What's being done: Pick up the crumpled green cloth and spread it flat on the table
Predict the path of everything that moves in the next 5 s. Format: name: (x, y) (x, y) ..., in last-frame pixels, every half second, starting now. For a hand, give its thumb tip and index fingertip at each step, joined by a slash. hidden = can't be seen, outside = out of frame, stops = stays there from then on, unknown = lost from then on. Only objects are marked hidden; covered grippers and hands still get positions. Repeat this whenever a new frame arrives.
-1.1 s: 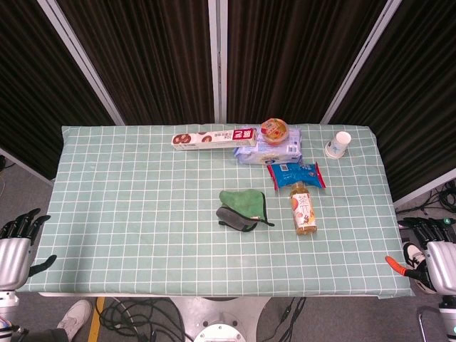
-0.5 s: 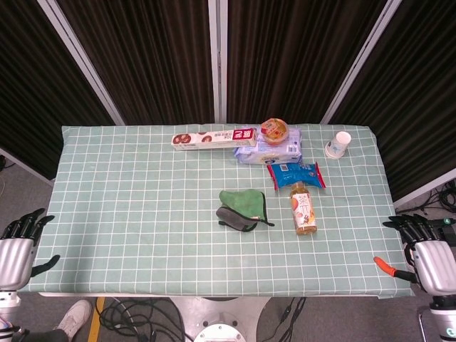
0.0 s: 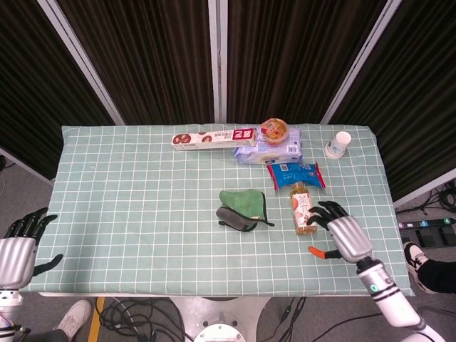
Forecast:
green and grey cloth: (242, 209) (242, 209) (242, 209) (239, 209) (227, 212) (200, 203) (188, 190) (187, 195) (188, 195) (187, 194) (181, 177)
left robot hand: (63, 255)/(58, 216) (66, 251)/(62, 212) (67, 251)/(63, 212) (83, 242)/(78, 203) (126, 221)/(123, 187) (157, 204)/(152, 176) (162, 207)/(162, 181) (168, 217)/(162, 198) (165, 215)/(162, 198) (154, 207)/(154, 194) (140, 178)/(137, 167)
right robot hand: (309, 248)/(307, 223) (263, 227)/(259, 208) (254, 224)/(253, 214) (252, 213)/(250, 204) (225, 187)/(219, 180) (202, 172)/(195, 162) (189, 164)/(181, 155) (188, 175)/(180, 165) (192, 175)/(184, 166) (203, 175)/(197, 166) (216, 163)/(213, 154)

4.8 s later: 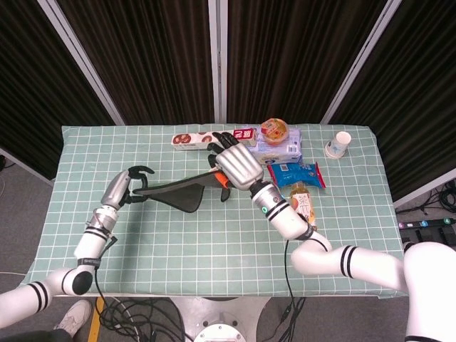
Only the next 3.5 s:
green and grey cloth: (183, 191) (178, 157) (182, 186) (185, 205) (191, 219) (195, 226) stops
left robot hand: (146, 197)/(145, 187) (130, 148)/(125, 138) (137, 195)/(134, 185) (145, 227)/(143, 216) (149, 252)/(158, 225) (146, 251)/(157, 217) (103, 227)/(100, 190) (60, 238)/(48, 201)
right robot hand: (216, 175)/(212, 165) (216, 147)/(214, 136) (223, 187)/(217, 177) (227, 220)/(221, 211) (234, 240)/(226, 231) (241, 259)/(227, 225) (296, 225)/(286, 200) (354, 223)/(355, 194)

